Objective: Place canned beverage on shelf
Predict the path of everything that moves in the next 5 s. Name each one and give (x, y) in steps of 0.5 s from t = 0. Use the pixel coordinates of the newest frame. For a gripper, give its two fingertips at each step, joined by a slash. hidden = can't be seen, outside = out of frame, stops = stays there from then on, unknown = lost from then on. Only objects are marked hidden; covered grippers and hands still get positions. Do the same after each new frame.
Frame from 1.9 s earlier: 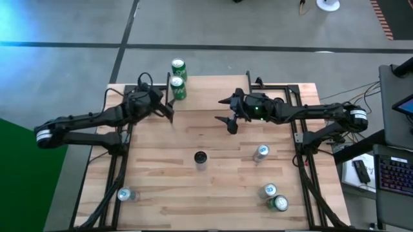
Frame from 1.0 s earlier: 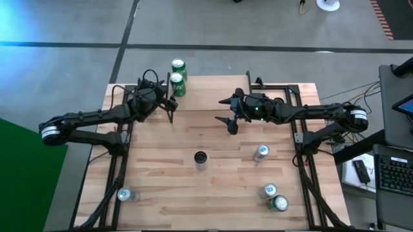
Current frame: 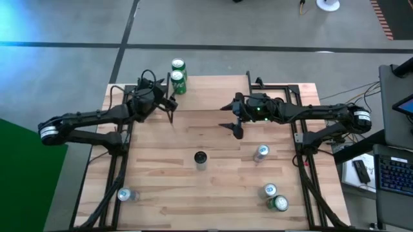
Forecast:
green soda can: (277, 204) (277, 204) (277, 204) (277, 204) (277, 204) (277, 204) (277, 204) (277, 204) (277, 207) (278, 213) (251, 198)
robot's left gripper: (164, 79)/(176, 88) (174, 104)/(184, 116) (189, 115)/(195, 131) (197, 117)/(202, 132) (199, 118)/(205, 134) (200, 120)/(205, 135) (200, 120)/(205, 135) (200, 120)/(205, 135) (200, 120)/(205, 135) (199, 121)/(204, 136) (203, 138)/(203, 154)
robot's right gripper: (219, 124)/(220, 110) (245, 135)/(247, 123) (258, 154)/(262, 140) (278, 188)/(283, 174) (280, 207)/(285, 192) (281, 202)/(292, 189) (277, 210)/(288, 197) (277, 215)/(287, 201) (278, 213)/(285, 202) (280, 220)/(284, 207) (259, 208)/(258, 191)

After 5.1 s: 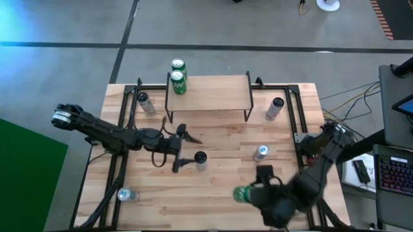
green soda can: (245, 195) (239, 192) (232, 189) (227, 187) (230, 185) (235, 173) (225, 148) (204, 122) (183, 95) stops
robot's left gripper: (203, 145)/(201, 160) (215, 161)/(207, 179) (229, 174)/(218, 190) (237, 187)/(223, 199) (236, 187)/(224, 197) (243, 167)/(235, 181) (224, 131)/(224, 146) (182, 94)/(189, 105) (183, 92)/(191, 102) (181, 92)/(189, 102) (179, 90)/(188, 100)
robot's right gripper: (253, 202)/(251, 186) (235, 189)/(229, 174) (237, 190)/(230, 175) (237, 193)/(229, 179) (240, 198)/(231, 182) (243, 177)/(242, 158) (246, 162)/(253, 145) (247, 151)/(256, 138) (245, 153)/(255, 141) stops

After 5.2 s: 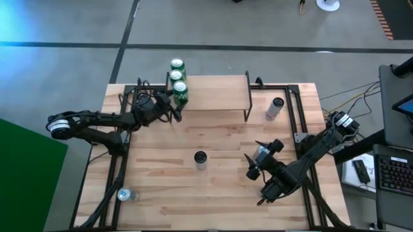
robot's left gripper: (179, 89)/(188, 99) (177, 90)/(186, 99) (173, 86)/(184, 96) (171, 82)/(183, 93) (169, 81)/(180, 94) (155, 92)/(167, 104) (143, 96)/(156, 104) (133, 96)/(146, 100) (135, 94)/(148, 97) (135, 94)/(150, 99) (139, 96)/(150, 100)
robot's right gripper: (245, 153)/(255, 142) (245, 154)/(255, 142) (245, 154)/(255, 142) (246, 153)/(255, 142) (246, 154)/(256, 142) (246, 136)/(256, 126) (234, 143)/(237, 129) (229, 142)/(232, 129) stops

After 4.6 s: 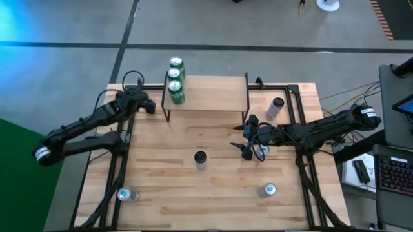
silver can with black lid: (144, 102) (143, 102) (139, 101) (138, 79) (152, 50) (166, 54) (180, 58) (194, 62) (193, 65) (191, 68) (193, 68)
robot's left gripper: (136, 95)/(150, 99) (139, 97)/(149, 100) (128, 91)/(139, 94) (125, 67)/(137, 70) (141, 39)/(154, 43) (167, 33)/(179, 38) (184, 38)/(194, 45) (190, 49)/(199, 56) (190, 54)/(199, 61) (187, 58)/(196, 64) (189, 58)/(198, 64)
robot's right gripper: (230, 143)/(233, 129) (231, 139)/(234, 125) (235, 131)/(239, 117) (236, 131)/(239, 117) (236, 131)/(240, 118) (237, 130)/(240, 117) (237, 127)/(241, 114) (238, 126)/(242, 113) stops

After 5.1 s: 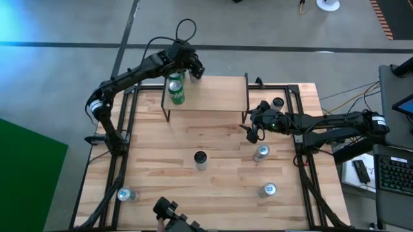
robot's left gripper: (189, 58)/(198, 64) (186, 53)/(198, 61) (193, 59)/(205, 72) (187, 111)/(198, 124) (197, 139)/(205, 153) (201, 148)/(210, 163) (198, 149)/(208, 162) (200, 150)/(207, 160) (208, 158)/(212, 170) (204, 150)/(211, 164) (196, 151)/(207, 165)
robot's right gripper: (240, 124)/(245, 113) (239, 124)/(245, 112) (236, 128)/(240, 116) (237, 129)/(240, 116) (237, 129)/(241, 117) (237, 129)/(241, 117) (238, 130)/(241, 118) (238, 130)/(241, 118) (235, 146)/(233, 133) stops

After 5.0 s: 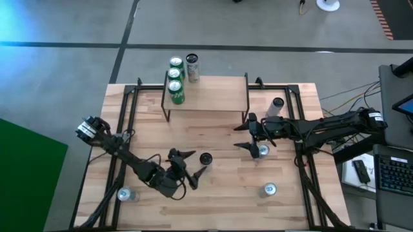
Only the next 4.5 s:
silver can with black lid: (206, 162) (208, 162) (208, 162) (209, 161) (210, 161) (209, 164) (208, 169) stops
robot's left gripper: (196, 151)/(207, 165) (202, 155)/(215, 168) (203, 155)/(216, 166) (203, 153)/(214, 161) (210, 153)/(217, 162) (212, 161)/(216, 172) (211, 167)/(211, 178) stops
robot's right gripper: (234, 144)/(233, 130) (233, 143)/(234, 129) (234, 143)/(234, 130) (233, 141)/(235, 128) (231, 154)/(229, 140) (227, 169)/(221, 153) (211, 176)/(204, 161) (211, 176)/(204, 163) (209, 177)/(203, 162) (210, 180)/(204, 166)

